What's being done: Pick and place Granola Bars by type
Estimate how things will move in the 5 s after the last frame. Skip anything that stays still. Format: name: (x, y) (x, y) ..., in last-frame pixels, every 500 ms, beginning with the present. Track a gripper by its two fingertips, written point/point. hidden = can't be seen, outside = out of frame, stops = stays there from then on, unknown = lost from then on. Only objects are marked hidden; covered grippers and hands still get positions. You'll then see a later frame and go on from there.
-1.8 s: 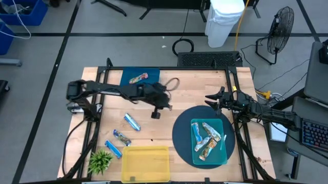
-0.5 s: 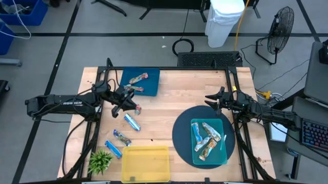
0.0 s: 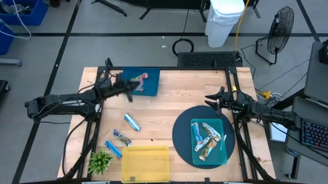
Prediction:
blue granola bar with pink end: (140, 83) (132, 77) (138, 82) (144, 86) (146, 88) stops
bright blue granola bar: (113, 149) (113, 149) (113, 149) (113, 149) (113, 149) (113, 149) (113, 149) (114, 149) (115, 148) (115, 143) (116, 139)
yellow plastic tray: (146, 164) (146, 164) (146, 164) (146, 164) (146, 164) (146, 164) (146, 164) (146, 164) (144, 163) (142, 159) (139, 155)
robot's left gripper: (141, 82)/(142, 82) (138, 68)/(138, 68) (144, 82)/(144, 82) (146, 82)/(148, 83) (149, 92)/(151, 96) (131, 123)/(135, 126) (113, 143)/(118, 145) (112, 148)/(113, 148) (113, 151)/(113, 151) (114, 150)/(114, 150) (113, 143)/(113, 143)

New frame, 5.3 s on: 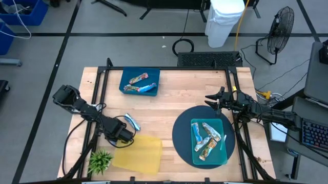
robot's left gripper: (112, 139)/(113, 139) (118, 137)/(118, 137) (118, 137)/(119, 137) (115, 129)/(115, 129) (111, 127)/(116, 130) (113, 130)/(118, 133) (114, 132)/(114, 132) (113, 127)/(113, 127) (119, 120)/(119, 120) (122, 119)/(122, 119) (132, 125)/(132, 125)

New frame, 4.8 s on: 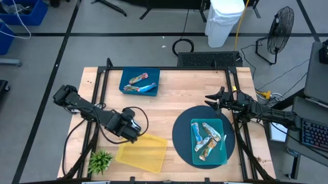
bright blue granola bar: hidden (136, 130) (140, 139) (143, 142) (146, 145) stops
robot's left gripper: (128, 122)/(128, 122) (135, 128)/(135, 128) (141, 138)/(141, 138) (144, 145)/(144, 145) (147, 146)/(148, 148) (135, 138)/(137, 141) (131, 147)/(134, 148) (127, 137)/(130, 139) (114, 121)/(117, 122) (114, 116)/(117, 117) (114, 120)/(117, 121)

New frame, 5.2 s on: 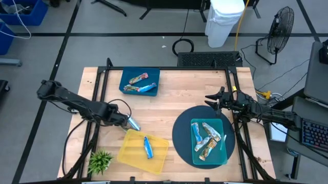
brown and dark blue granola bar: (122, 126) (122, 126) (122, 126) (124, 124) (128, 114) (140, 109) (157, 126) (154, 143) (150, 149) (140, 138) (140, 145)
robot's left gripper: (114, 123)/(117, 123) (113, 124)/(119, 125) (114, 124)/(117, 125) (117, 120)/(117, 120) (120, 110)/(120, 110) (138, 102)/(138, 102) (157, 120)/(157, 120) (153, 137)/(153, 137) (149, 142)/(150, 143) (139, 135)/(139, 135) (138, 141)/(139, 142)

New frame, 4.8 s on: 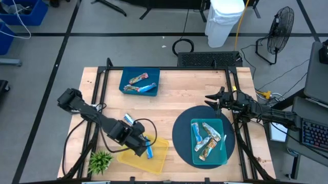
silver and light blue granola bar: (132, 122) (132, 122) (132, 122) hidden (133, 122) (138, 120) (148, 116) (149, 116) (150, 115) (152, 113) (156, 118)
robot's left gripper: (138, 140)/(138, 141) (139, 142)/(140, 143) (136, 136)/(137, 137) (131, 117)/(133, 118) (120, 116)/(127, 120) (129, 115)/(135, 119) (142, 109)/(147, 112) (149, 108)/(153, 111) (150, 109)/(154, 112) (155, 106)/(155, 107) (159, 113)/(159, 113)

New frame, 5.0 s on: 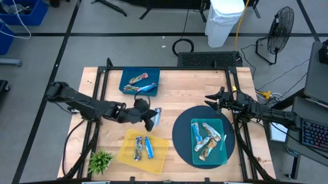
bright blue granola bar: (149, 147) (149, 147) (149, 147) (149, 147) hidden hidden hidden (139, 148) stops
silver and light blue granola bar: (156, 118) (158, 126) (160, 134) (157, 148) (157, 148) (154, 148) (151, 148) stops
robot's left gripper: (158, 112)/(158, 112) (162, 130)/(162, 130) (162, 130)/(162, 131) (162, 143)/(162, 143) (164, 147)/(164, 148) (162, 145)/(162, 145) (150, 141)/(151, 142) (157, 129)/(158, 133) (155, 118)/(155, 121) (136, 110)/(136, 113) (132, 109)/(132, 113)

